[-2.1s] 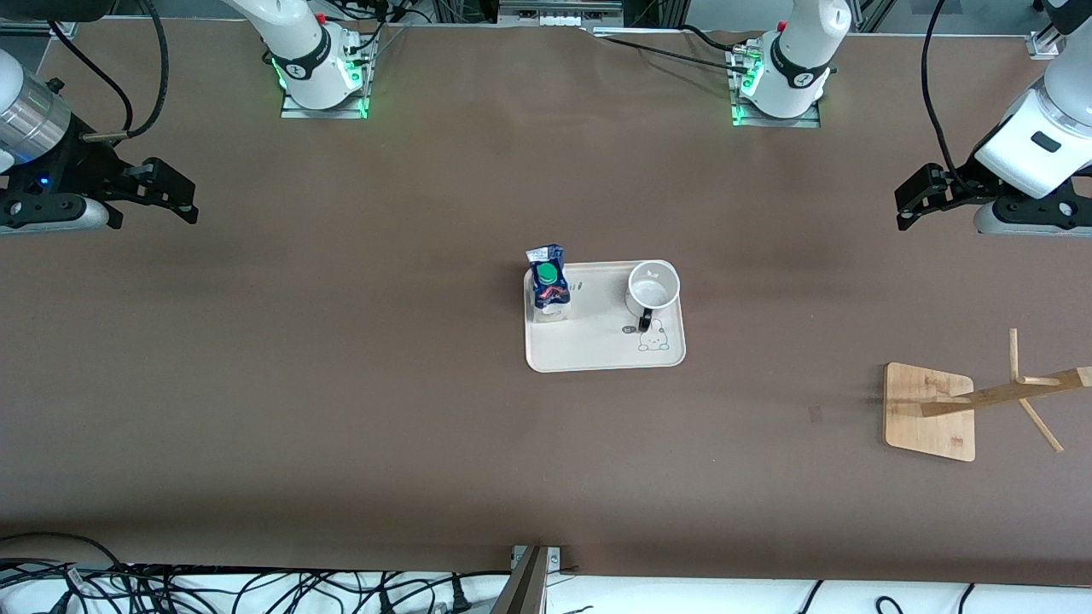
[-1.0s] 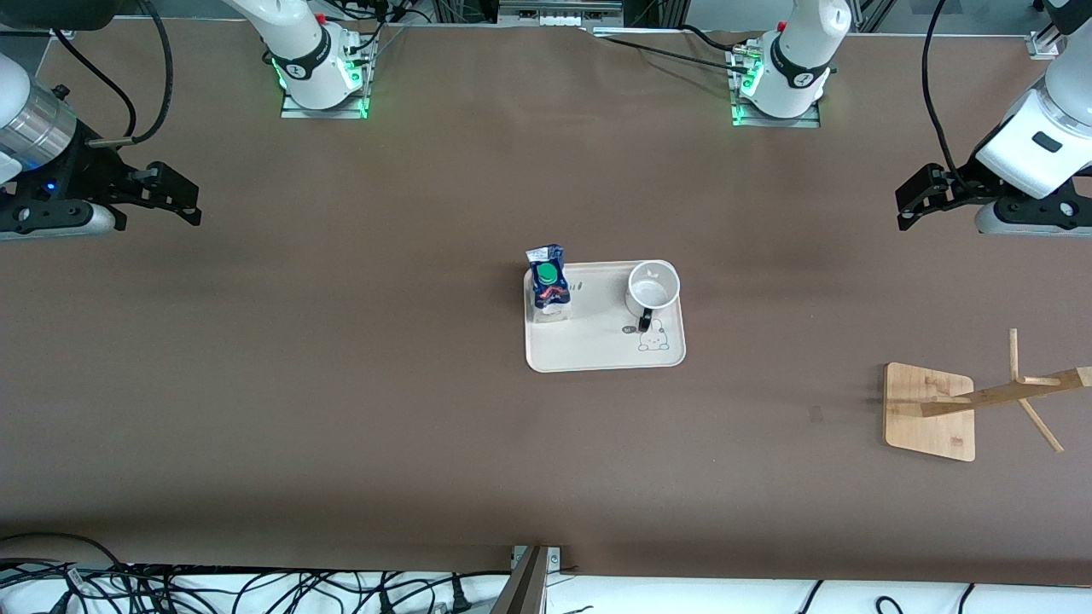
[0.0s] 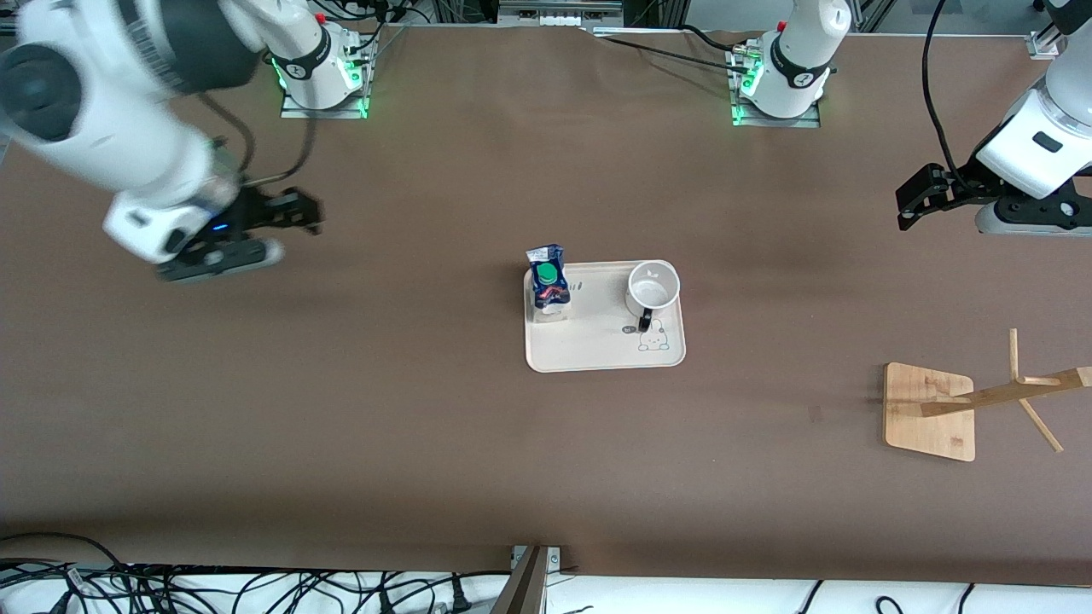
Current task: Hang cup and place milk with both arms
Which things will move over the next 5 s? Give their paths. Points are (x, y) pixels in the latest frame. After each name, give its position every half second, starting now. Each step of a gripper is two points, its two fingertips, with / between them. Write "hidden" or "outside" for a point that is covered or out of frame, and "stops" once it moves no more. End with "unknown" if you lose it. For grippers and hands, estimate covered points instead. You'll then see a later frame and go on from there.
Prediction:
blue and white milk carton: (548, 280) (548, 280) (548, 280) (548, 281) (549, 283) (552, 290) (538, 294) (443, 330) (337, 334) (300, 324) (297, 322)
robot's left gripper: (902, 226)/(975, 228) (903, 226)/(975, 228) (903, 225)/(975, 228) (903, 225)/(976, 228) (903, 225)/(975, 228) (902, 223)/(974, 225) (884, 229)/(954, 233) (798, 255)/(863, 260) (723, 253)/(784, 254) (649, 307)/(702, 305) (610, 297)/(659, 296)
robot's right gripper: (257, 240)/(318, 228) (452, 230)/(508, 213) (502, 253)/(554, 238) (515, 270)/(564, 254) (524, 272)/(570, 257) (537, 271)/(558, 264) (526, 270)/(548, 263) (419, 311)/(446, 306) (301, 322)/(328, 318) (268, 311)/(294, 308) (262, 310)/(291, 307)

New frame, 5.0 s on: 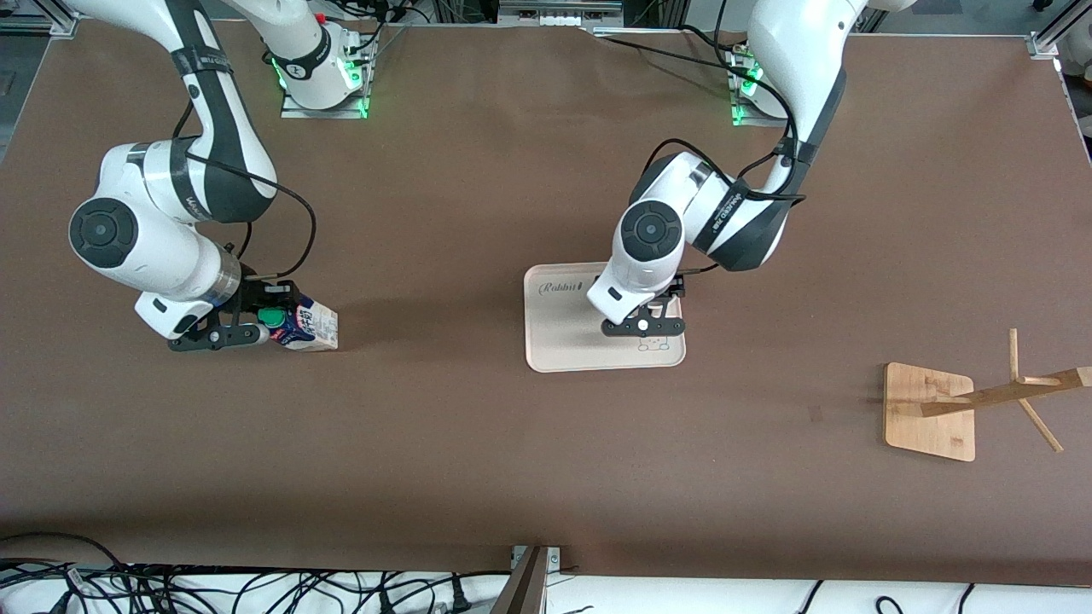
white smiley cup with black handle: (652, 290) (652, 290) (653, 291) (668, 302) (770, 349) (879, 376) (929, 369) (957, 357) (991, 348) (1013, 342) (1008, 351)
robot's left gripper: (611, 296)/(660, 295) (607, 286)/(652, 284) (627, 288)/(638, 287) (630, 300)/(633, 299) (733, 341)/(736, 340) (867, 375)/(871, 374) (906, 362)/(909, 361) (940, 357)/(943, 356) (970, 347)/(973, 346) (990, 341)/(994, 340) (996, 339)/(1000, 338)
robot's right gripper: (261, 310)/(291, 307) (241, 310)/(293, 305) (211, 308)/(266, 304) (143, 263)/(208, 252) (93, 224)/(163, 210) (94, 223)/(163, 211) (103, 222)/(172, 210) stops

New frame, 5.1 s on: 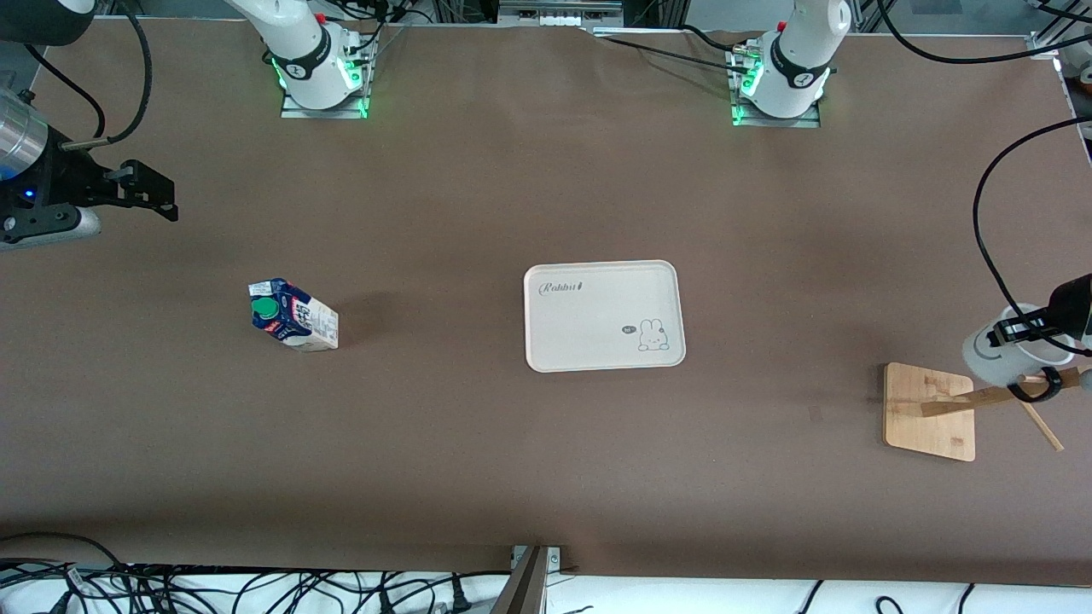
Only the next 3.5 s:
white smiley cup with black handle: (1007, 353) (997, 374) (1002, 401) (998, 389) stops
robot's left gripper: (992, 340)/(1002, 338) (959, 342)/(1012, 336) (900, 310)/(965, 314) (884, 282)/(952, 288) (894, 239)/(963, 242) (892, 237)/(960, 241) (890, 237)/(958, 241) (888, 245)/(956, 249)

